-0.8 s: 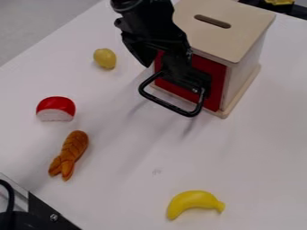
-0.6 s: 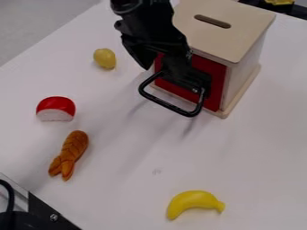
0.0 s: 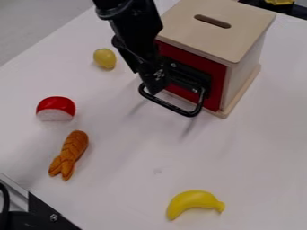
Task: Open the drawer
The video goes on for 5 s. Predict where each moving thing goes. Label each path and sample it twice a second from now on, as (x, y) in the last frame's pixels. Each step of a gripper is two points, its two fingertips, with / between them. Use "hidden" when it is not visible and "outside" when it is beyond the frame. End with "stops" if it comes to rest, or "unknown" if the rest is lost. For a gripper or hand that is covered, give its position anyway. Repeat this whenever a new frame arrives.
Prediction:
red-fronted wooden drawer: (200, 66) (200, 66) (200, 66) (200, 66) (200, 66) (200, 66) (197, 69) (190, 77) (184, 85) (178, 92) (176, 95)
black robot gripper: (136, 72)/(154, 94) (137, 75)/(144, 99) (149, 87)/(147, 116) (165, 93)/(156, 122) (171, 98)/(163, 122) (174, 103)/(168, 123) (173, 111)/(167, 127) (163, 121)/(158, 135) (153, 132)/(149, 143) (146, 141)/(140, 151) (146, 140)/(136, 159)

